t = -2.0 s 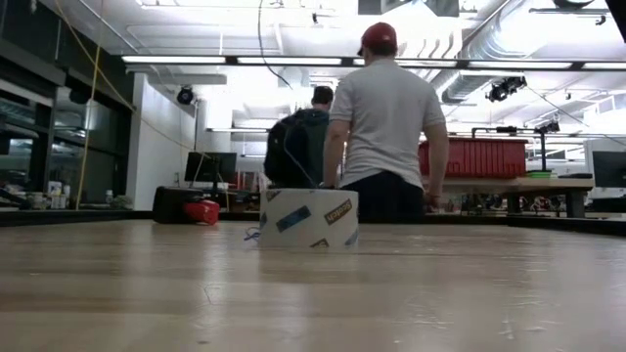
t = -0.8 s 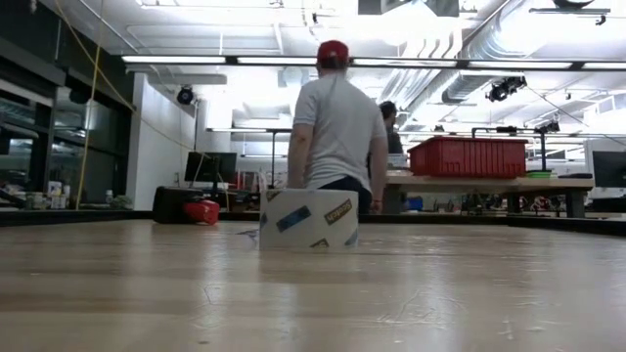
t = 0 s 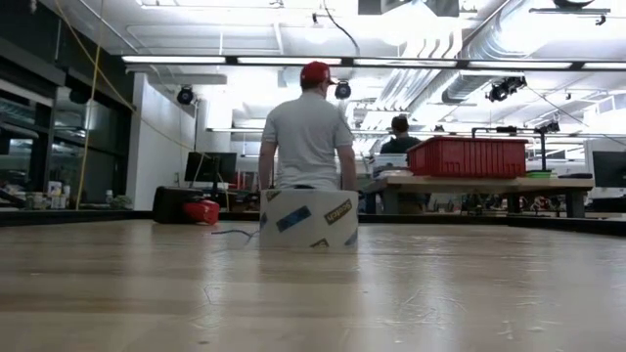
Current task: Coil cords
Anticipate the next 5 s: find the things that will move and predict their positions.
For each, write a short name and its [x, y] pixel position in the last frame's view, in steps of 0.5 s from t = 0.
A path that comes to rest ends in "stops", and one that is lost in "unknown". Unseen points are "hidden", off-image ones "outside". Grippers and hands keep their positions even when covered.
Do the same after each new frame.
blue cable: [321, 145] [325, 143] [302, 135] [279, 127] [271, 126] [272, 127] [280, 125] [296, 132] [311, 148] [281, 148] [225, 134]

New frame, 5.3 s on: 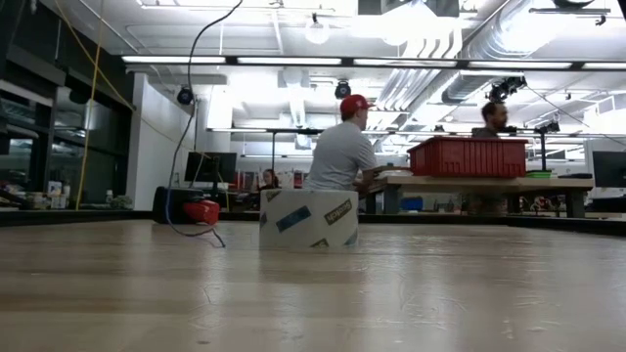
blue cable: [191, 125] [186, 139] [213, 145] [185, 165] [156, 186] [147, 187] [144, 184] [161, 194] [162, 201] [149, 199] [156, 198]

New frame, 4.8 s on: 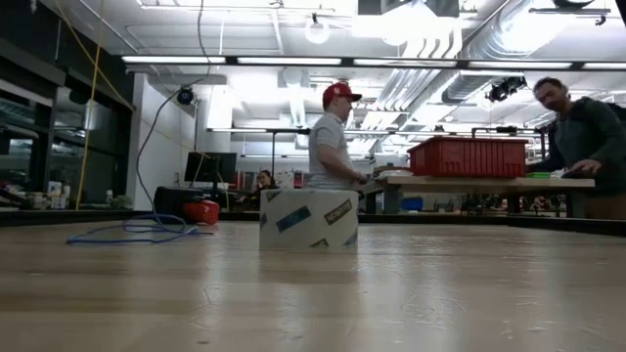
blue cable: [155, 198] [159, 198] [162, 198] [169, 199] [175, 199] [174, 198] [173, 198] [172, 198] [172, 198] [166, 196] [139, 187]

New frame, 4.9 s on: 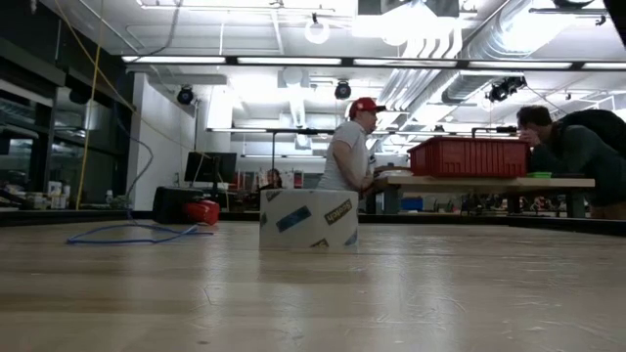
blue cable: [137, 188] [145, 184] [145, 184] [157, 182] [192, 179] [228, 175] [230, 176] [218, 174] [224, 172] [228, 174] [229, 174]

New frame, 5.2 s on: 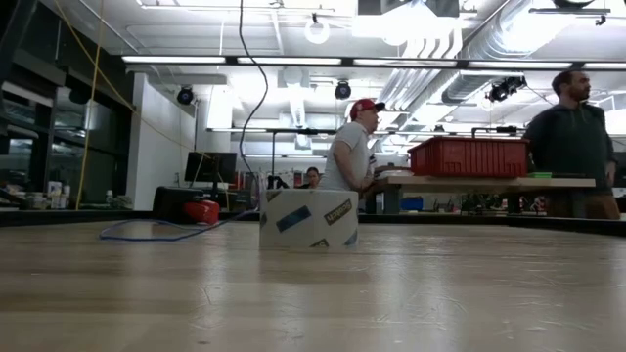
blue cable: [229, 174] [223, 170] [205, 172] [203, 170] [207, 162] [232, 157] [259, 155] [239, 160] [174, 172] [175, 145] [209, 139]

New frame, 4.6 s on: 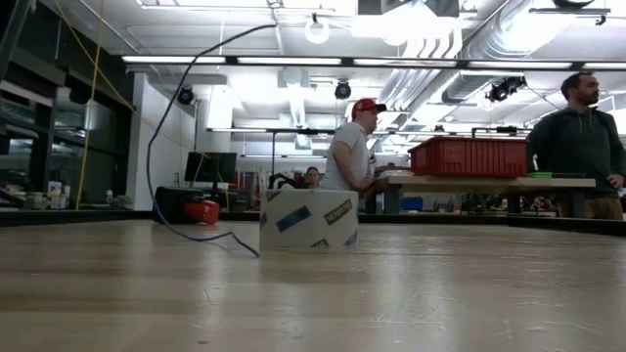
blue cable: [178, 139] [217, 139] [213, 139] [209, 139] [205, 139] [201, 139] [200, 139] [245, 134] [320, 125] [396, 117] [365, 117]

